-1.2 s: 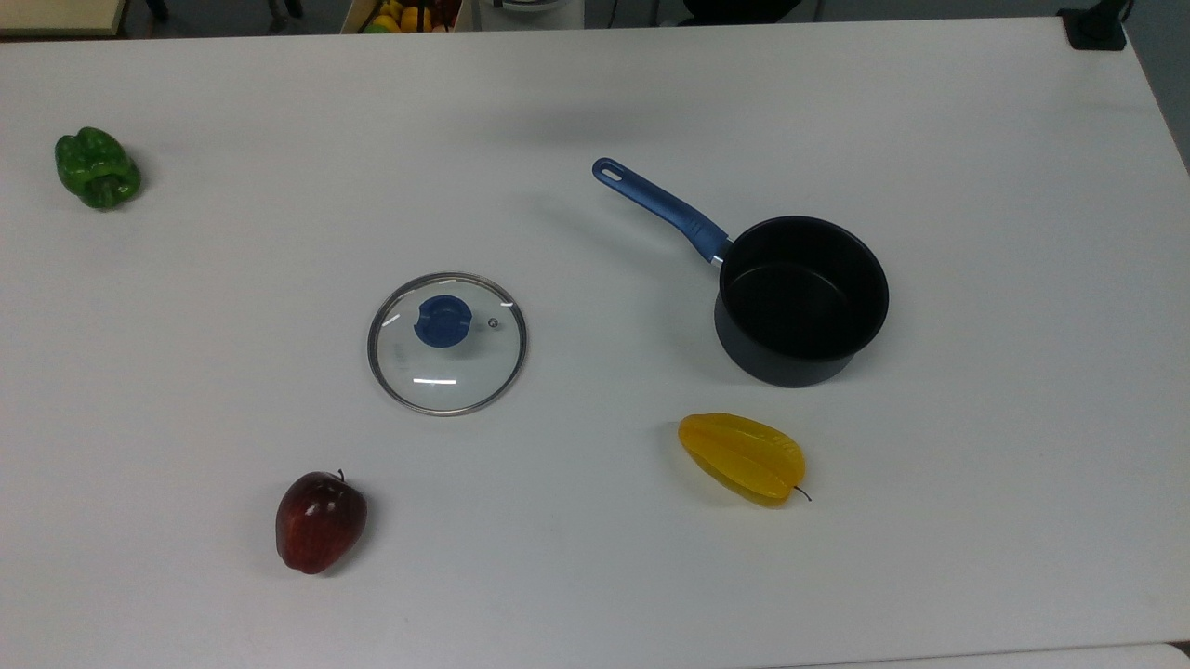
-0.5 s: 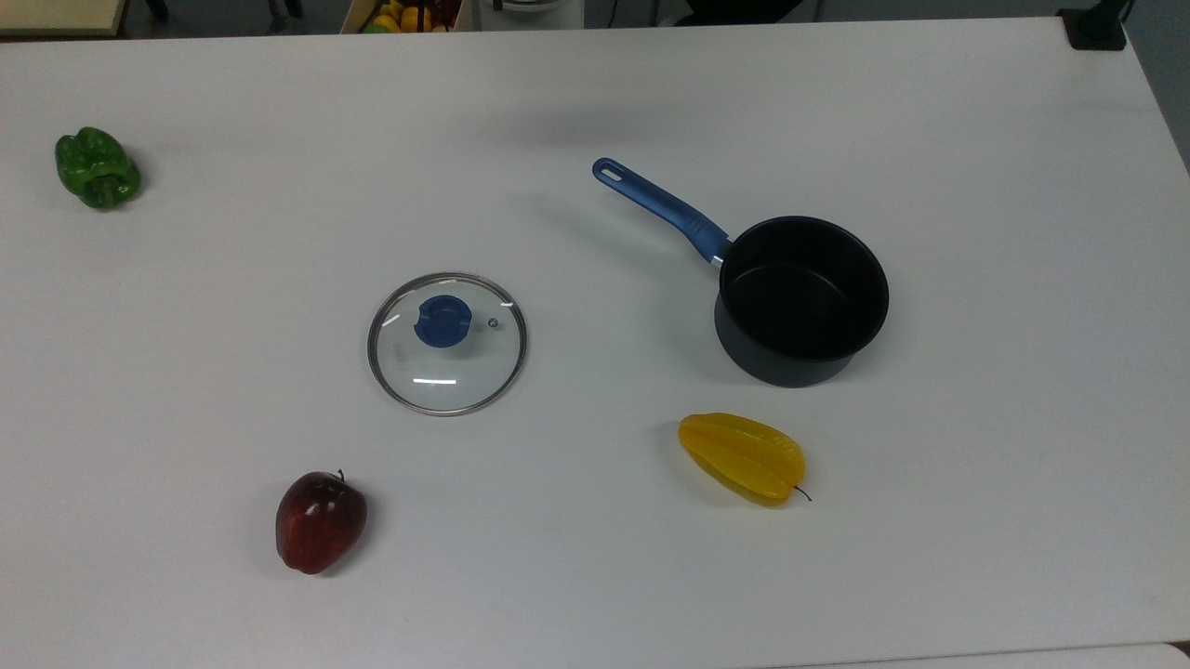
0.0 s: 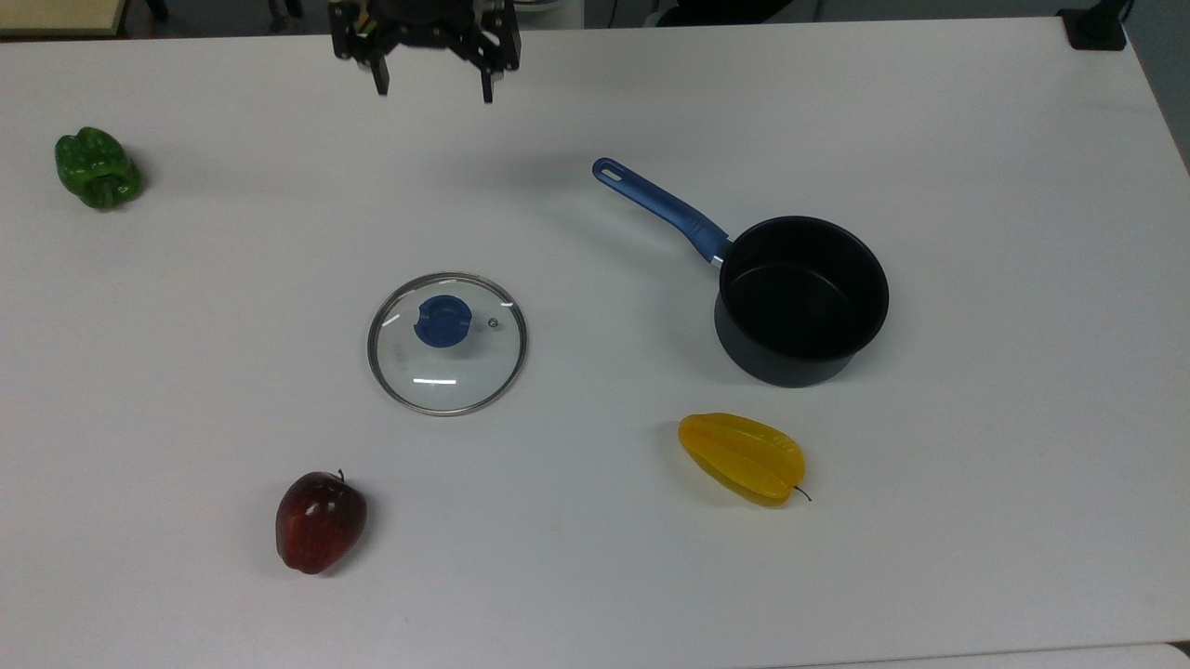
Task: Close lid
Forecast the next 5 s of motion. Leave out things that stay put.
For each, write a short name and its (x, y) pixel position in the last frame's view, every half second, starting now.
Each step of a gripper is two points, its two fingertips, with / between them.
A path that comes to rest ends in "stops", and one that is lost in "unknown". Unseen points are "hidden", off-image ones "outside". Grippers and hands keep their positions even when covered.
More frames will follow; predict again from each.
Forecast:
glass lid with blue knob: (446, 344) (446, 344) (446, 344) (446, 344) (446, 344) (446, 344) (446, 346) (450, 315) (581, 289) (739, 264) (782, 273)
gripper: (387, 92)/(482, 98) (392, 200)/(480, 207) (399, 269)/(483, 279) (404, 309)/(485, 318) (406, 314)/(486, 322) (416, 320)/(474, 326) (418, 321)/(470, 327) (408, 289)/(464, 299) (543, 267)/(603, 278) (713, 240)/(774, 242) (780, 242)/(837, 239)

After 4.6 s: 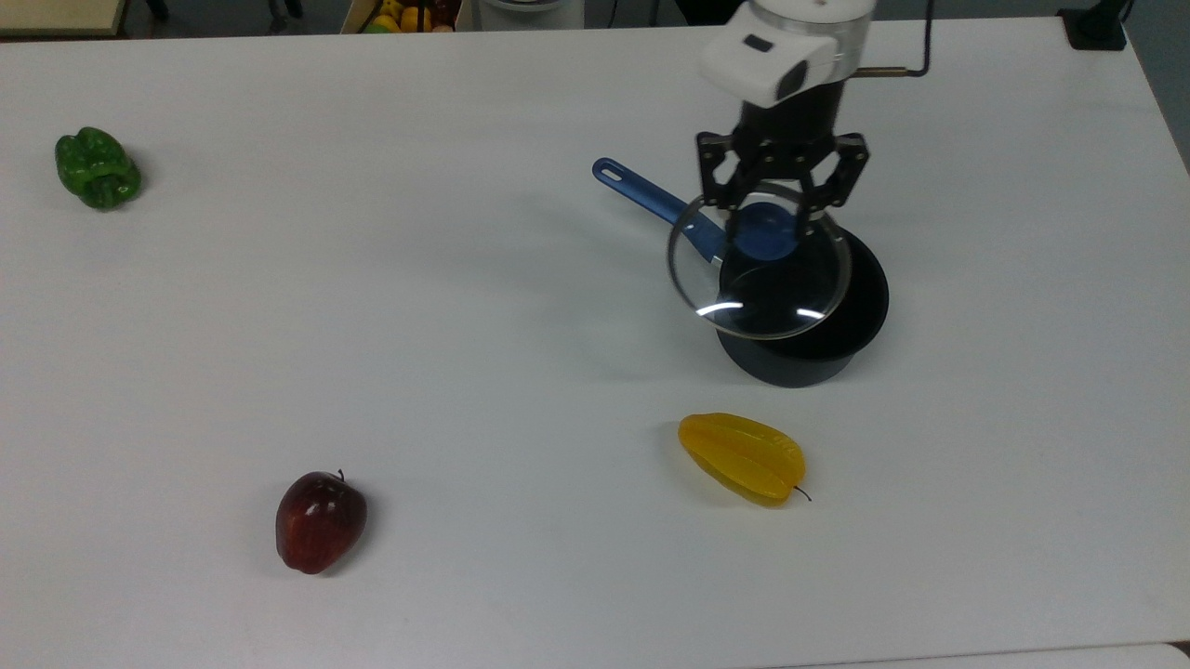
glass lid with blue knob: (759, 258) (786, 275) (807, 285) (815, 287) (816, 288) (812, 289) (805, 291) stops
gripper: (733, 236)/(794, 237) (779, 246)/(835, 244) (787, 263)/(841, 260) (801, 265)/(855, 260) (801, 266)/(855, 261) (798, 267)/(852, 263) (785, 270)/(840, 268) (781, 263)/(836, 263) (781, 262)/(836, 262) (778, 258)/(847, 258) (767, 248)/(855, 249)

